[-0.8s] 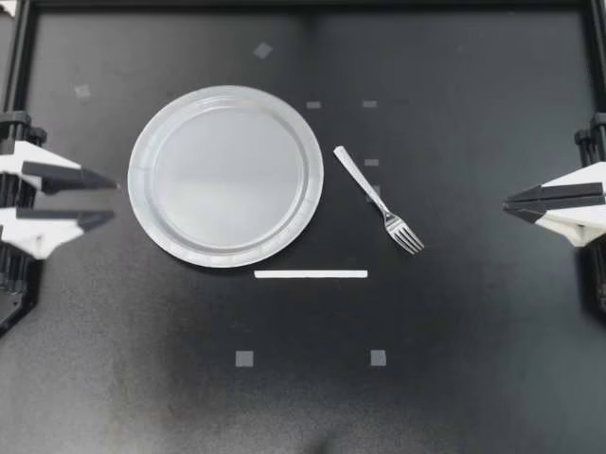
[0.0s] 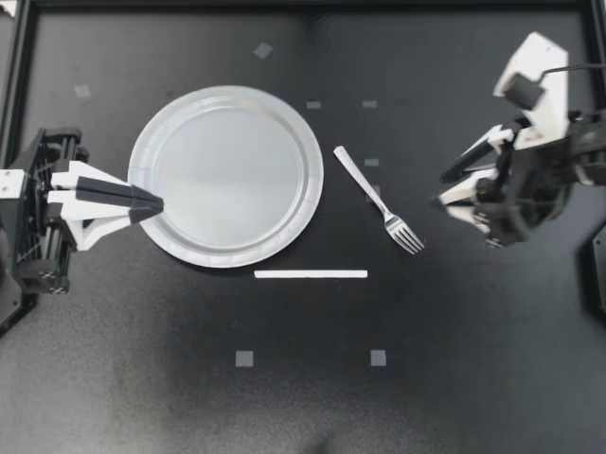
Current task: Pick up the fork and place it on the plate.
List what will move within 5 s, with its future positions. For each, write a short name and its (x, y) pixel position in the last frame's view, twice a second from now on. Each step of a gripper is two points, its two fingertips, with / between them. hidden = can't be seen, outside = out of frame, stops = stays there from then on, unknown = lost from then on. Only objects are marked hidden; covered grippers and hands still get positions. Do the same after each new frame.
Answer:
silver plastic fork: (380, 201) (380, 201) (380, 201) (380, 201) (379, 201) (372, 182) (372, 164) (381, 170) (370, 177) (347, 182) (324, 186)
round silver plate: (225, 176) (225, 176) (225, 176) (225, 176) (225, 176) (215, 170) (194, 172) (187, 178) stops
robot's left gripper: (156, 203)/(155, 205) (185, 203)/(184, 226) (220, 250)/(216, 275) (228, 258)/(225, 284) (226, 259)/(223, 285) (221, 260)/(218, 286) (218, 249)/(215, 272) (230, 243)/(226, 252) (271, 236)/(253, 224) (295, 261)/(284, 239) (297, 270)/(288, 244)
robot's right gripper: (428, 208)/(450, 171) (372, 222)/(398, 194) (375, 209)/(403, 183) (373, 214)/(401, 188) (372, 209)/(389, 194) (366, 186)/(369, 184) (406, 173)/(409, 170) (375, 161)/(375, 155) (368, 187)/(366, 183) (346, 189)/(345, 185) (325, 186)/(323, 182)

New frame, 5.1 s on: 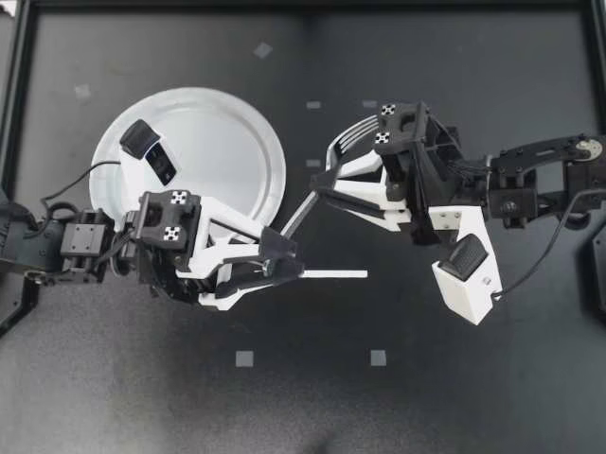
silver plastic fork: (319, 187) (316, 188) (313, 188) (298, 192) (235, 208) (172, 224) (149, 239) (152, 253) (168, 257) (161, 255) (151, 251)
robot's left gripper: (296, 270)/(287, 244) (291, 270)/(284, 248) (289, 265)/(287, 259) (287, 265)/(285, 259) (278, 270)/(276, 265) (159, 298)/(164, 298) (114, 314)/(122, 317) (116, 317)/(124, 320) (134, 324)/(142, 327) (125, 323)/(144, 330) (116, 320)/(153, 334)
robot's right gripper: (325, 186)/(323, 182) (336, 184)/(335, 181) (334, 190)/(333, 187) (333, 226)/(306, 173) (333, 192)/(316, 129) (373, 178)/(363, 110) (375, 195)/(366, 127) (362, 206)/(351, 139) stops

